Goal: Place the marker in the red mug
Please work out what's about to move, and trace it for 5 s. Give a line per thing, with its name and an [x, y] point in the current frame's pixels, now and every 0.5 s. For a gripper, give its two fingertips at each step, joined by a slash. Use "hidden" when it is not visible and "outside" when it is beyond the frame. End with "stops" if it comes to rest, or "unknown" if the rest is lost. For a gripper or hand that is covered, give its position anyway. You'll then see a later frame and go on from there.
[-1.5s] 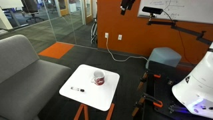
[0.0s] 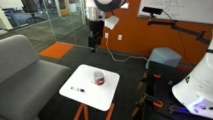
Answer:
white marker with black cap: [78, 89] [78, 89] [78, 89] [78, 89] [78, 89] [77, 88] [79, 78] [90, 71] [101, 65] [102, 70] [101, 76]
gripper: [99, 45]/[94, 51] [86, 67]/[81, 75] [81, 77]/[76, 86] [80, 81]/[75, 90] [79, 86]/[75, 93] [78, 88]/[77, 90] [80, 78]/[79, 80] [94, 67]/[93, 69] [102, 65]/[102, 66] [104, 68]/[104, 70] [95, 66]/[94, 71]

